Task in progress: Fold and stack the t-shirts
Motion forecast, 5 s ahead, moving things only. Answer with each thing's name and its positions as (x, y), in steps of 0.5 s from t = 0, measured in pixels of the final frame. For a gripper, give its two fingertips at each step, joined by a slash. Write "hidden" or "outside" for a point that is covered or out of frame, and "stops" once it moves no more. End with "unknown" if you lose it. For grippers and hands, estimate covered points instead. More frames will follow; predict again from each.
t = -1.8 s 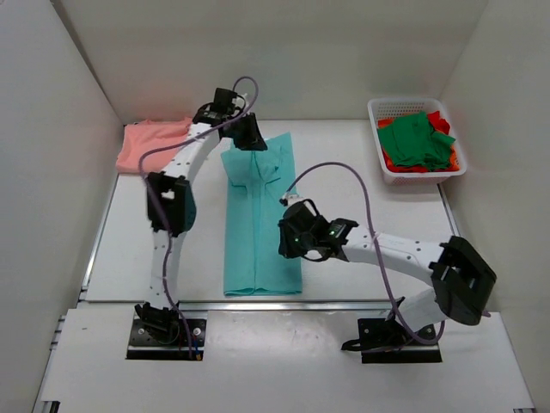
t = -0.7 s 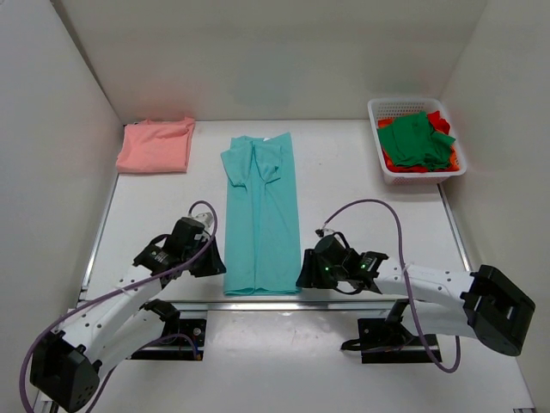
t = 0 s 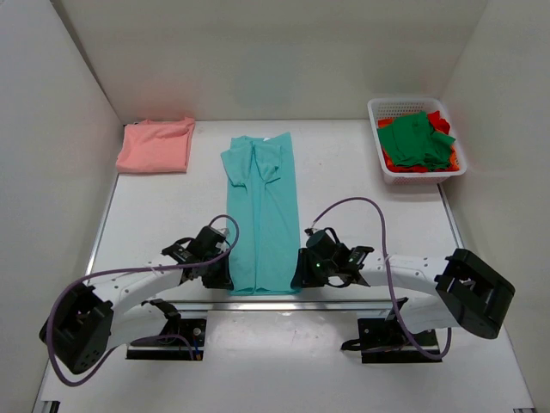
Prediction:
teal t-shirt: (261, 215) (263, 197) (264, 187) (266, 180) (266, 179) (266, 178) (267, 177) (266, 191) (265, 213) (263, 219) (262, 219)
robot's left gripper: (232, 286)/(232, 286) (236, 245)/(236, 245) (237, 217)/(237, 217) (237, 194)/(238, 193) (228, 181)/(235, 177) (227, 228)/(236, 222) (241, 222)/(242, 221) (238, 233)/(238, 233) (232, 262)/(232, 262) (230, 259)/(230, 259) (231, 256)/(231, 256)
robot's right gripper: (292, 285)/(298, 285) (293, 253)/(295, 253) (295, 214)/(296, 214) (294, 183)/(296, 184) (292, 167)/(314, 174) (304, 215)/(312, 216) (302, 217)/(312, 221) (307, 231)/(309, 232) (307, 265)/(308, 266) (311, 248)/(315, 249) (305, 262)/(317, 265)

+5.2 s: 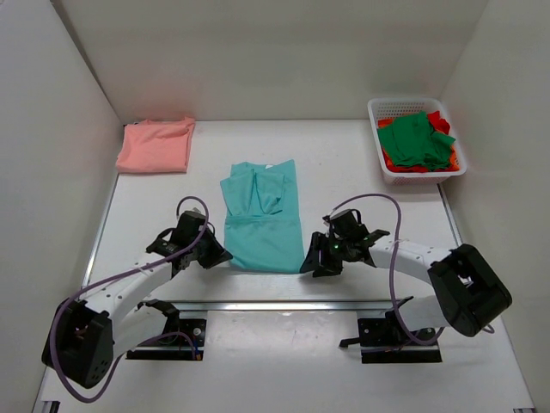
teal t-shirt: (262, 219) (262, 219) (260, 206) (260, 192) (262, 178) (261, 173) (262, 173) (266, 172) (259, 170) (223, 162) (196, 144)
robot's left gripper: (231, 256)/(231, 256) (230, 256)/(230, 256) (228, 241)/(228, 241) (230, 208)/(230, 208) (232, 172)/(232, 172) (213, 155)/(217, 145) (224, 185)/(234, 175) (236, 174)/(247, 169) (231, 173)/(231, 173) (191, 139)/(191, 139) (169, 119)/(169, 119)
robot's right gripper: (301, 271)/(313, 274) (301, 270)/(303, 270) (296, 237)/(298, 237) (299, 201)/(301, 201) (295, 157)/(297, 158) (289, 132)/(295, 135) (306, 143)/(313, 146) (347, 140)/(353, 143) (373, 130)/(379, 134) (346, 146)/(350, 148) (339, 155)/(343, 157)

